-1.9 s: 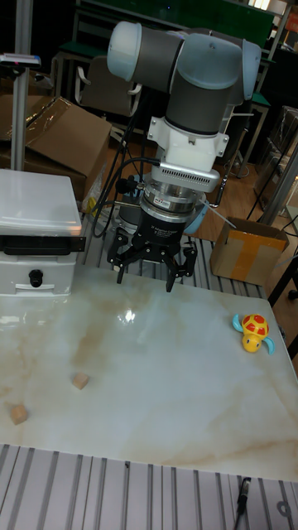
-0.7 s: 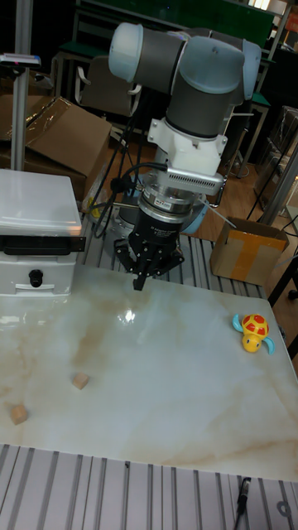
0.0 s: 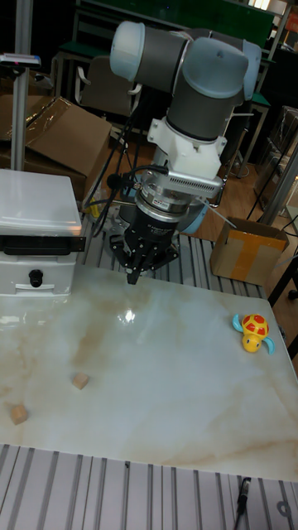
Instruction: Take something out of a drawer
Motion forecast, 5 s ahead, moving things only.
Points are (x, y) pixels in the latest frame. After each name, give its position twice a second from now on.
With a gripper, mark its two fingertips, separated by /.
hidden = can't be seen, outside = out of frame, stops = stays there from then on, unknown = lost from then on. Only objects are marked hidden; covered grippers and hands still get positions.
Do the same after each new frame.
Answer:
black two-finger gripper: (130, 283)/(134, 284) (132, 287)/(136, 288) (139, 292)/(143, 293) (146, 296)/(150, 297) (151, 300)/(155, 300) (148, 299)/(158, 298) (146, 299)/(160, 296) (130, 295)/(146, 290) (107, 289)/(124, 282) (80, 281)/(95, 274) (75, 281)/(90, 273)

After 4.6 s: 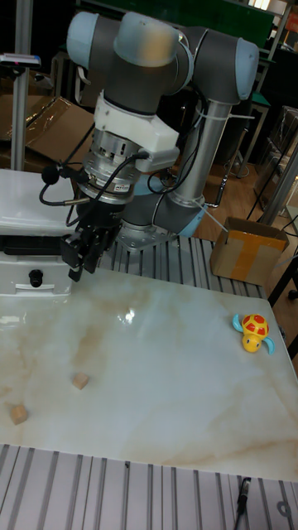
black two-finger gripper: (74, 280)/(89, 272) (75, 282)/(90, 274) (76, 284)/(90, 275) (77, 286)/(91, 277) (66, 285)/(82, 274) (41, 274)/(59, 262) (32, 267)/(49, 254) (32, 267)/(49, 253) (33, 266)/(48, 252) (31, 266)/(46, 251) (29, 266)/(44, 251)

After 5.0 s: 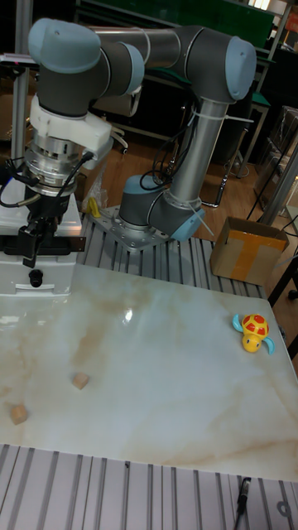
black two-finger gripper: (29, 266)/(44, 251) (29, 265)/(43, 250) (29, 265)/(43, 249) (30, 265)/(43, 249) (32, 271)/(44, 252) (34, 275)/(46, 254) (35, 276)/(47, 255) (35, 270)/(48, 250) (35, 264)/(48, 246) (34, 258)/(48, 241) (34, 258)/(48, 240)

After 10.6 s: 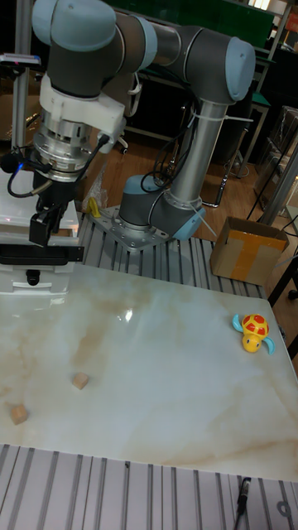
white drawer with black handle: (33, 235) (33, 235) (33, 235) (33, 236) (33, 236) (33, 236) (33, 237) (34, 237) (34, 239) (35, 242) (36, 246)
black two-finger gripper: (40, 256)/(52, 241) (30, 256)/(43, 242) (28, 258)/(41, 244) (28, 261)/(40, 246) (27, 259)/(39, 244) (25, 257)/(38, 243) (25, 260)/(39, 244) (26, 263)/(39, 247) (28, 266)/(41, 250) (33, 270)/(45, 253) (38, 273)/(50, 257)

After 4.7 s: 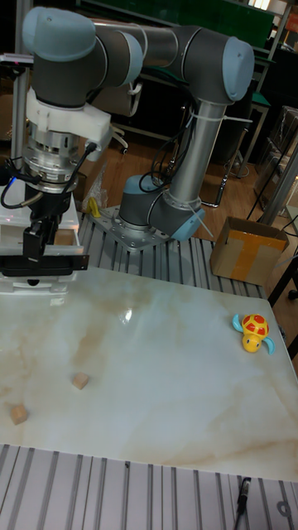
white drawer with black handle: (36, 244) (36, 247) (37, 250) (37, 252) stops
black two-finger gripper: (34, 272)/(47, 255) (40, 274)/(52, 258) (45, 277)/(58, 261) (50, 277)/(62, 261) (54, 277)/(66, 261) (54, 266)/(66, 250) (53, 255)/(66, 239) (53, 252)/(64, 237) (53, 250)/(61, 235) (54, 247)/(59, 233) (58, 247)/(59, 231)

